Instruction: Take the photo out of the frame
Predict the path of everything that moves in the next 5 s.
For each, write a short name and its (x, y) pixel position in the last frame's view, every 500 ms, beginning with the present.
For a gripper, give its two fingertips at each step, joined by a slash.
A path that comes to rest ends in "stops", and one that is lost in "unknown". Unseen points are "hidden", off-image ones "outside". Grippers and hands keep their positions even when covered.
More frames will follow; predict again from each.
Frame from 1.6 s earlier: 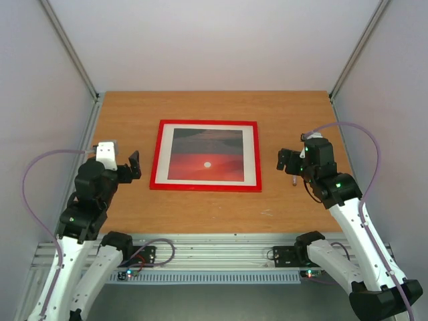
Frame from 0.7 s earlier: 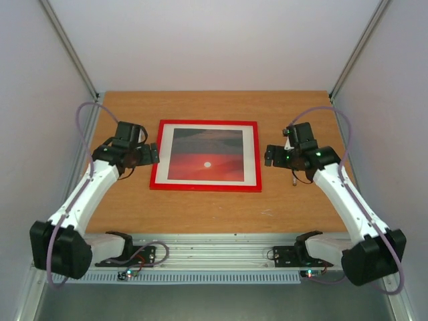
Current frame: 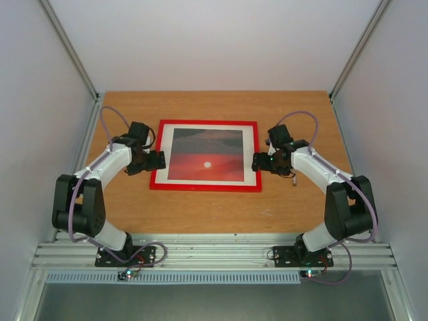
red picture frame with photo: (207, 154) (207, 154) (207, 154) (209, 153) (208, 154) (207, 153) (209, 152) (210, 147) (206, 137) (201, 124) (216, 116)
robot's left gripper: (141, 170)/(164, 166) (145, 174)/(163, 168) (152, 174)/(159, 172) (157, 175)/(161, 174) (154, 174)/(158, 173) (153, 172)/(158, 171) (153, 171)/(158, 170) (151, 161)/(156, 160) (110, 151)/(130, 144) (112, 165)/(134, 154) (129, 170)/(150, 159)
robot's right gripper: (252, 167)/(274, 170) (253, 171)/(265, 173) (253, 171)/(263, 173) (236, 174)/(253, 170) (202, 198)/(213, 178) (188, 199)/(192, 180) (182, 183)/(183, 173) (182, 170)/(182, 167) (182, 151)/(184, 147) (192, 112)/(197, 107) (230, 83)/(235, 84)

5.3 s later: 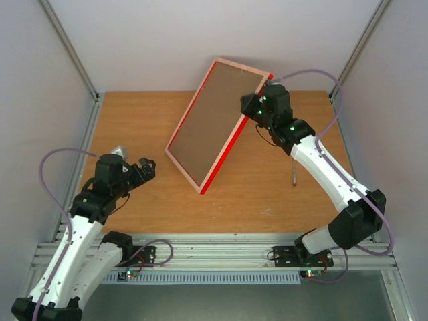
red picture frame with photo: (215, 126) (208, 148) (203, 158) (205, 163) (205, 164) (205, 164) (206, 164) stops
robot's left gripper: (133, 174)/(154, 163) (139, 186)/(159, 172) (140, 193)/(158, 178) (135, 184)/(155, 170) (137, 177)/(159, 167) (146, 164)/(167, 156) (155, 165)/(174, 158) (163, 181)/(182, 174) (162, 197)/(180, 189) (156, 191)/(175, 183) (162, 188)/(179, 179)
robot's right gripper: (242, 99)/(246, 101) (245, 130)/(247, 133) (240, 143)/(242, 147) (244, 150)/(249, 157) (248, 151)/(261, 161) (244, 164)/(259, 172) (238, 161)/(253, 168) (236, 149)/(252, 155) (237, 149)/(257, 152) (273, 162)/(294, 170) (290, 170)/(302, 176)

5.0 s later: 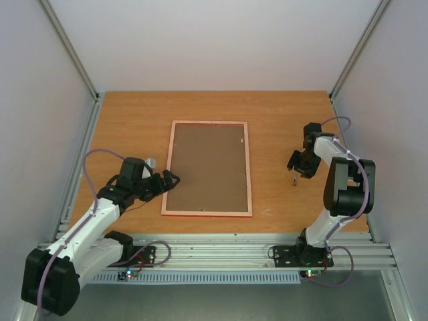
small clear screwdriver: (294, 173) (294, 172) (285, 168) (256, 162) (216, 170) (206, 175) (203, 177) (203, 178) (199, 178) (195, 179) (196, 184)
robot's left gripper: (162, 188)/(179, 179) (166, 186)/(182, 177) (170, 183)/(185, 173) (180, 179)/(193, 168) (189, 168)/(197, 158) (202, 168)/(206, 165) (200, 166)/(201, 166) (201, 169)/(201, 168) (175, 171)/(181, 163) (162, 184)/(170, 177) (170, 184)/(174, 181)
robot's right gripper: (290, 170)/(301, 176) (290, 175)/(297, 178) (286, 175)/(289, 176) (249, 162)/(252, 162) (217, 175)/(219, 174) (206, 181)/(208, 178) (204, 186)/(210, 179) (204, 183)/(206, 181) (204, 184)/(205, 181) (201, 186)/(203, 183) (201, 193)/(203, 190)

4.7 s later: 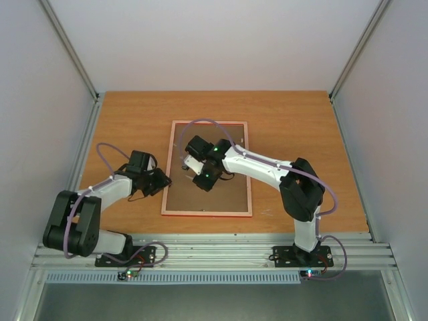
red picture frame with photo: (208, 167) (212, 165) (215, 164) stops
small clear screwdriver: (194, 180) (197, 186) (198, 190) (195, 189) (194, 190) (195, 191) (199, 191) (194, 185) stops
robot's left gripper: (164, 186)/(171, 181) (171, 184)/(174, 181) (173, 183)/(176, 181) (174, 183)/(176, 181) (175, 183)/(177, 181) stops
robot's right gripper: (201, 187)/(203, 184) (202, 195)/(204, 192) (200, 196)/(202, 194) (199, 196)/(201, 193) (198, 195)/(200, 193) (198, 196)/(200, 193) (203, 197)/(205, 195) (196, 190)/(198, 187) (198, 193)/(200, 191) (198, 194)/(200, 191) (201, 196)/(203, 193)

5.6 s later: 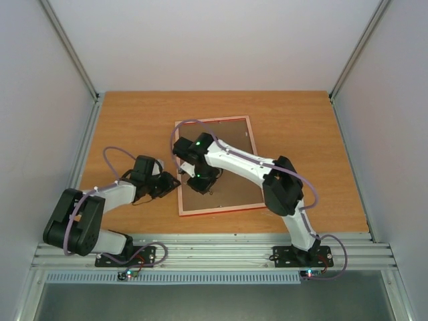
red picture frame with photo: (218, 164) (218, 164) (219, 164) (223, 165) (225, 170) (226, 173) stops
small clear screwdriver: (201, 186) (222, 177) (225, 172) (216, 166) (203, 163) (197, 163) (195, 164) (195, 162) (198, 159) (211, 156) (234, 145)
robot's left gripper: (174, 187)/(180, 183) (169, 181)/(179, 176) (177, 173)/(185, 170) (183, 177)/(188, 176) (184, 181)/(188, 180) (184, 181)/(188, 180) (184, 182)/(189, 180) (185, 182)/(189, 181) (185, 182)/(189, 181) (184, 184)/(191, 182) (180, 181)/(190, 179)
robot's right gripper: (203, 193)/(205, 190) (226, 183)/(228, 182) (227, 179)/(230, 177) (217, 171)/(220, 170) (204, 169)/(207, 168) (199, 172)/(201, 172) (196, 171)/(199, 170) (197, 168)/(200, 168) (198, 165)/(201, 165) (210, 165)/(213, 164) (234, 153)/(236, 153)

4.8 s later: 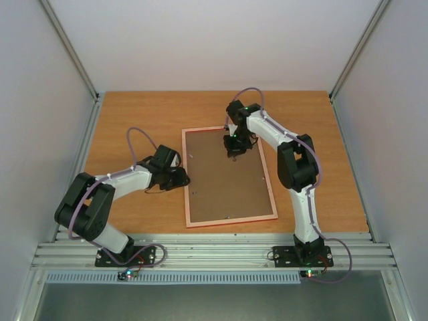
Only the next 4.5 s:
small clear screwdriver: (231, 149) (239, 137) (236, 138) (234, 138) (235, 140) (248, 151) (260, 162) (268, 184) stops
robot's right gripper: (229, 157)/(231, 156) (237, 144)/(240, 144) (235, 145)/(238, 145) (233, 146)/(236, 145) (233, 146)/(236, 146) (242, 151)/(245, 150) (259, 171)/(262, 171) (266, 197)/(270, 198) (267, 198)/(271, 199) (267, 195)/(271, 195)

